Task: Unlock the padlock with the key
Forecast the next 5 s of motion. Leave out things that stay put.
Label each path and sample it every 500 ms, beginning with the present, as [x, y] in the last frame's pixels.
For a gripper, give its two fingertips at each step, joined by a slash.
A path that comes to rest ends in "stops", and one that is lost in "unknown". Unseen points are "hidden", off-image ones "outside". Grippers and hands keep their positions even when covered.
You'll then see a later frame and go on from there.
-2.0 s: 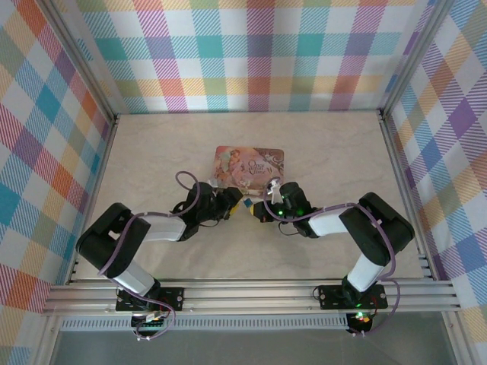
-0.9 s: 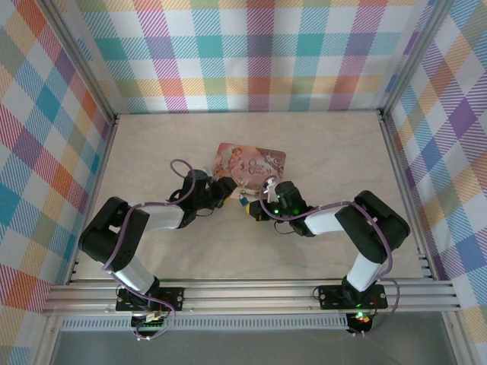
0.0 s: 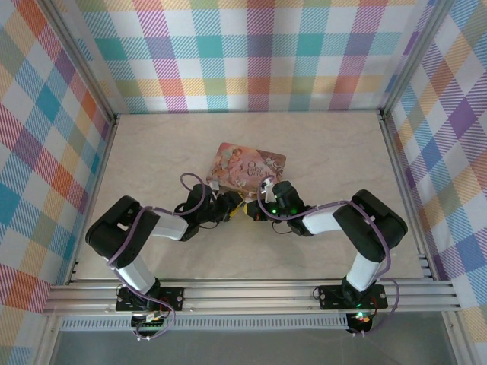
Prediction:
robot's right gripper: [245, 208]/[245, 208] [244, 207]/[244, 207] [243, 206]/[245, 207] [245, 202]/[254, 202] [252, 195]/[273, 183] [257, 194]/[277, 172] [247, 223]/[255, 196] [243, 216]/[249, 199] [245, 210]/[249, 201] [246, 204]/[247, 203] [247, 203]/[247, 203]

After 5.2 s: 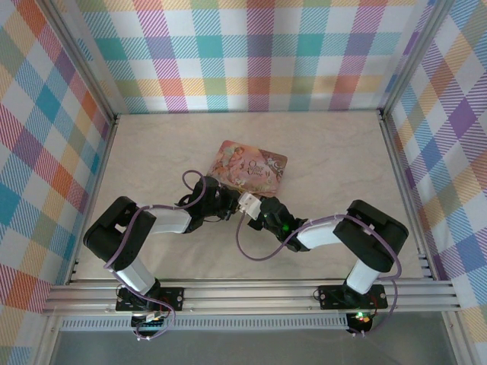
robot's left gripper: [243, 201]/[244, 199] [243, 201]/[244, 199] [245, 202]/[245, 200] [242, 206]/[246, 200] [220, 199]/[230, 187] [197, 173]/[209, 160] [207, 170]/[219, 160] [211, 172]/[221, 165] [207, 180]/[216, 173] [202, 190]/[213, 183] [202, 190]/[213, 183]
robot's right gripper: [247, 203]/[247, 203] [247, 203]/[247, 203] [249, 204]/[249, 204] [251, 204]/[251, 203] [254, 203]/[254, 203] [254, 203]/[254, 203] [252, 207]/[252, 207] [253, 206]/[257, 207] [257, 202]/[265, 202] [253, 192]/[263, 190] [248, 201]/[257, 200]

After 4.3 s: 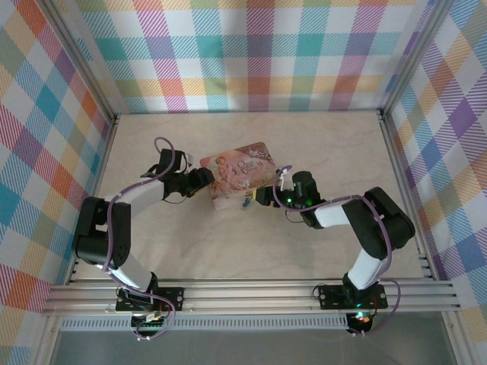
small blue padlock: [247, 201] [247, 201] [247, 201] [246, 202] [246, 202] [247, 203] [248, 203] [250, 203] [252, 201] [255, 198] [257, 190]
small silver key: [243, 208] [243, 208] [243, 208] [243, 208] [243, 209] [244, 210] [247, 212] [249, 212] [250, 209] [252, 206] [254, 198]
robot's right gripper: [255, 192]/[264, 191] [252, 199]/[261, 196] [246, 199]/[254, 197] [245, 198]/[251, 197] [244, 199]/[248, 198] [246, 199]/[248, 198] [248, 199]/[249, 198] [250, 198]/[250, 198] [255, 196]/[255, 196] [257, 191]/[257, 191] [258, 184]/[259, 185]

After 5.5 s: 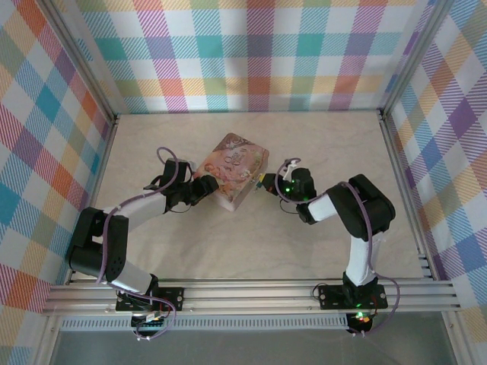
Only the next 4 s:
pink illustrated tin box: [231, 172] [230, 171] [226, 165] [228, 157] stops
small blue padlock: [259, 182] [272, 181] [280, 203] [287, 228] [285, 234] [283, 233] stops
small silver key: [256, 190] [268, 189] [279, 211] [286, 236] [284, 242] stops
robot's left gripper: [206, 195]/[217, 188] [202, 195]/[213, 187] [194, 186]/[206, 176] [190, 174]/[204, 163] [171, 175]/[188, 163] [152, 184]/[172, 170] [132, 190]/[154, 173] [128, 198]/[153, 183] [128, 197]/[155, 185]
robot's right gripper: [262, 177]/[263, 177] [274, 173]/[274, 173] [281, 195]/[282, 195] [286, 221]/[286, 221] [281, 228]/[282, 228] [277, 220]/[285, 222] [292, 186]/[317, 185] [326, 183]/[353, 184] [323, 180]/[348, 181]

